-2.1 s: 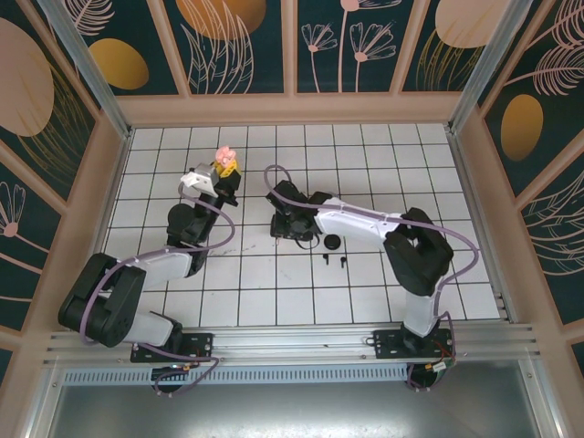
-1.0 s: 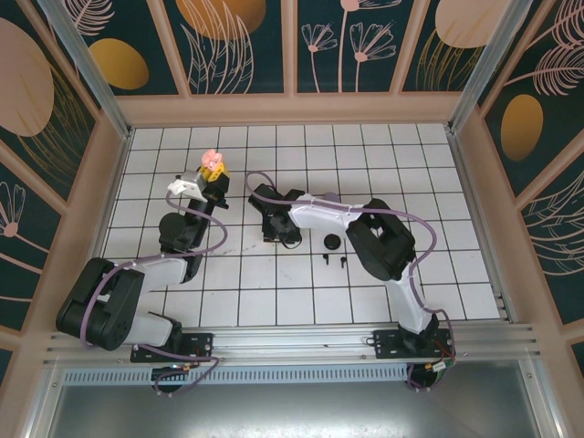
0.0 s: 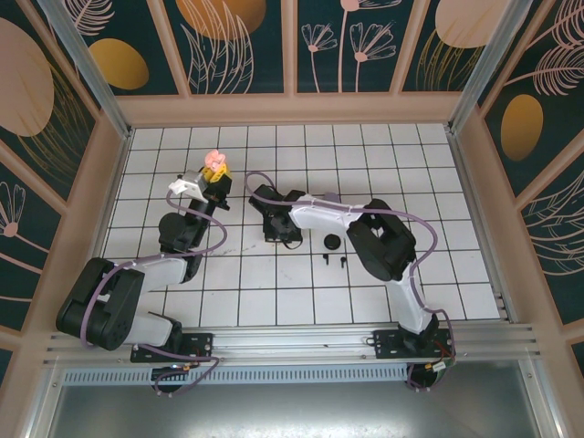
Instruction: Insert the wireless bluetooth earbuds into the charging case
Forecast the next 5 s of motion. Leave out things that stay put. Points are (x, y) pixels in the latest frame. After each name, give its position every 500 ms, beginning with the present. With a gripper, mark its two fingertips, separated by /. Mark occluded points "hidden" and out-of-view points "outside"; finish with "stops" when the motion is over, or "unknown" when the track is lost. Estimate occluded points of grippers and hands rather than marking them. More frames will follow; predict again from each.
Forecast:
pink charging case: (214, 161) (219, 160) (223, 158) (224, 158) (225, 158) (225, 157) (227, 156) (234, 157) (253, 163) (273, 164) (278, 163)
robot's left gripper: (219, 163)/(225, 165) (224, 162)/(230, 165) (228, 161)/(234, 163) (228, 161)/(234, 164) (229, 161)/(234, 163) (229, 160)/(235, 163) (230, 160)/(236, 162) (235, 159)/(241, 162) (256, 166)/(260, 171) (275, 167)/(279, 173) (282, 166)/(285, 172)
robot's right gripper: (278, 237)/(282, 237) (283, 237)/(286, 237) (284, 233)/(288, 233) (289, 240)/(293, 239) (288, 242)/(296, 242) (288, 242)/(297, 241) (290, 241)/(296, 241) (292, 230)/(296, 230) (295, 156)/(300, 156) (293, 144)/(299, 142) (287, 153)/(292, 152)

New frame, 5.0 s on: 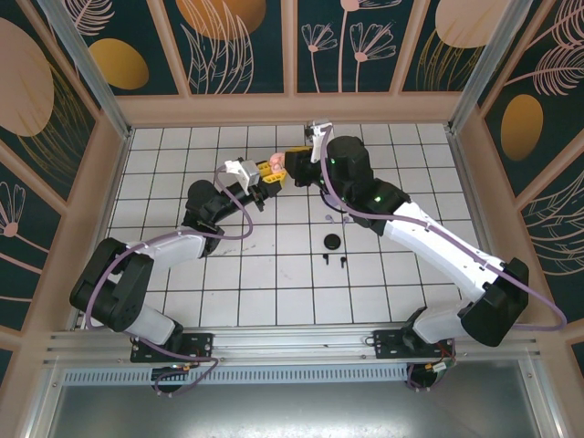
pink charging case: (278, 163) (278, 163) (278, 162) (278, 161) (278, 161) (281, 162) (286, 169) (286, 169) (279, 185) (267, 210) hidden
robot's left gripper: (282, 166)/(285, 172) (282, 165)/(286, 171) (283, 164)/(286, 170) (283, 165)/(286, 170) (283, 164)/(286, 170) (284, 165)/(287, 171) (287, 173)/(291, 178) (290, 176)/(293, 181) (281, 182)/(284, 184) (266, 216)/(270, 215) (254, 211)/(262, 210)
robot's right gripper: (287, 153)/(292, 151) (284, 153)/(289, 152) (282, 156)/(287, 155) (281, 159)/(286, 157) (279, 156)/(297, 154) (283, 134)/(303, 133) (285, 134)/(290, 134) (294, 164)/(295, 164) (342, 201)/(349, 204) (340, 216)/(354, 221) (342, 215)/(356, 220)

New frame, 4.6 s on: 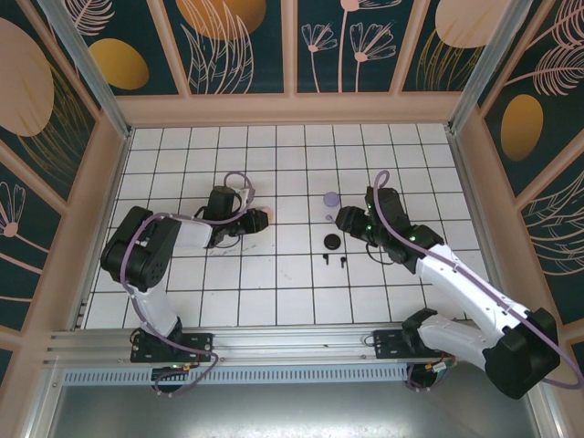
pink charging case: (265, 215) hidden hidden (245, 196) (245, 196) (245, 196) (245, 196) (245, 196) (245, 196) hidden hidden
black charging case: (332, 242) (332, 242) (332, 242) (332, 242) (332, 242) (332, 242) (332, 242) (332, 242) (331, 241) (320, 222) (307, 191)
robot's left gripper: (264, 220)/(268, 219) (252, 209)/(262, 208) (227, 196)/(244, 196) (218, 156)/(238, 155) (222, 156)/(245, 156) (210, 145)/(236, 143) (206, 142)/(234, 140) (207, 144)/(234, 141) (212, 154)/(236, 149) (230, 176)/(251, 174) (263, 190)/(277, 193)
robot's right gripper: (341, 216)/(354, 221) (342, 214)/(356, 219) (343, 219)/(360, 224) (340, 230)/(357, 234) (325, 235)/(344, 237) (323, 232)/(342, 234) (324, 238)/(343, 240) (324, 239)/(341, 240) (325, 238)/(339, 240) (316, 229)/(329, 232) (305, 177)/(317, 184)

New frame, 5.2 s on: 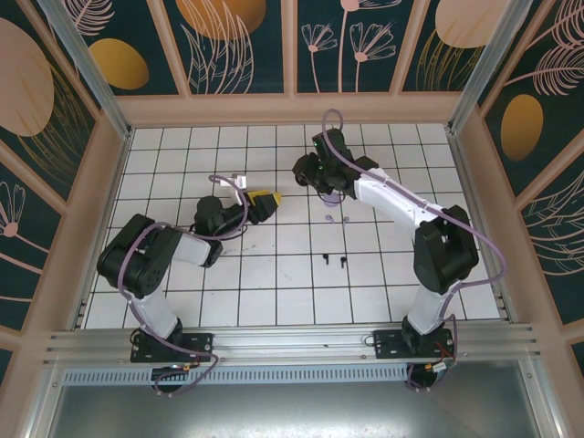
black charging case: (303, 178) (294, 177) (288, 177) (287, 177) (287, 177) (287, 177) (286, 177) (289, 176) (299, 178) (305, 187) (305, 186)
robot's left gripper: (269, 192)/(279, 195) (279, 189)/(285, 190) (282, 187)/(288, 187) (284, 184)/(289, 184) (283, 183)/(288, 183) (286, 183)/(288, 183) (287, 184)/(288, 184) (286, 184)/(288, 184) (299, 185)/(300, 186) (303, 194)/(304, 195) (303, 194)/(304, 195)
robot's right gripper: (299, 170)/(310, 178) (289, 171)/(299, 180) (282, 172)/(292, 181) (281, 172)/(291, 181) (281, 171)/(291, 180) (282, 171)/(292, 180) (283, 170)/(294, 180) (297, 156)/(312, 170) (322, 178)/(337, 181) (311, 187)/(323, 184) (310, 188)/(321, 187)

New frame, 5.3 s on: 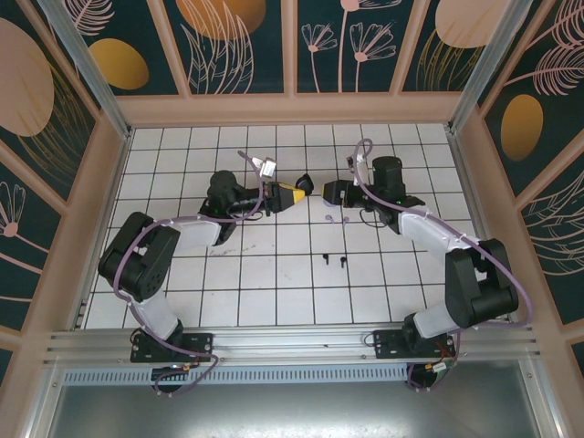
robot's left gripper: (302, 192)/(303, 193) (302, 194)/(302, 195) (303, 196)/(303, 198) (303, 197)/(303, 198) (303, 197)/(303, 198) (302, 193)/(303, 198) (299, 180)/(306, 192) (302, 180)/(307, 191) (304, 187)/(307, 196) (304, 191)/(305, 198) (304, 194)/(305, 197)
robot's right gripper: (321, 189)/(331, 190) (322, 186)/(329, 185) (314, 187)/(319, 186) (313, 188)/(317, 188) (310, 190)/(313, 189) (312, 188)/(312, 188) (324, 174)/(324, 174) (327, 186)/(327, 186) (316, 190)/(316, 190) stops

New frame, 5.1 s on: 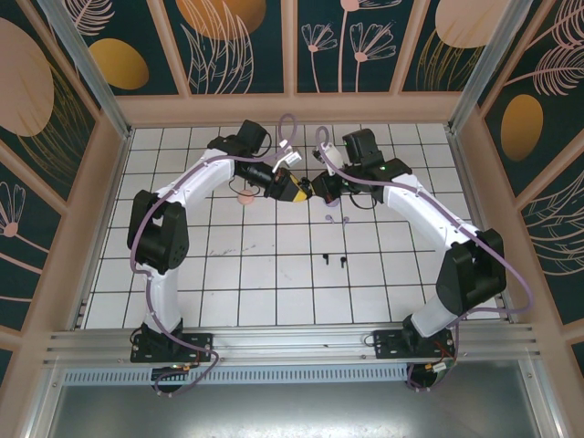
black charging case: (304, 189) (300, 186) (281, 162) (274, 155) (266, 148) (259, 141) (259, 146) (260, 154) (267, 170) (275, 169) (278, 164)
black earbud: (326, 258) (326, 258) (326, 258) (326, 258) (326, 258) (326, 258) (322, 248) (318, 239) hidden hidden hidden
robot's left gripper: (304, 194)/(305, 196) (299, 191)/(300, 194) (281, 164)/(284, 168) (263, 142)/(267, 145) (262, 142)/(266, 146) (263, 144)/(268, 148) (264, 145)/(269, 149) (264, 162)/(268, 166) (272, 174)/(276, 180) (278, 167)/(282, 173) (283, 166)/(287, 171)
robot's right gripper: (312, 187)/(312, 186) (323, 181)/(338, 175) (333, 213)/(349, 213) (322, 244)/(336, 245) (321, 256)/(333, 256) (322, 255)/(331, 255) (324, 254)/(328, 254) (316, 216)/(319, 216) (316, 145)/(320, 145) (292, 143)/(297, 142) (278, 157)/(282, 155)

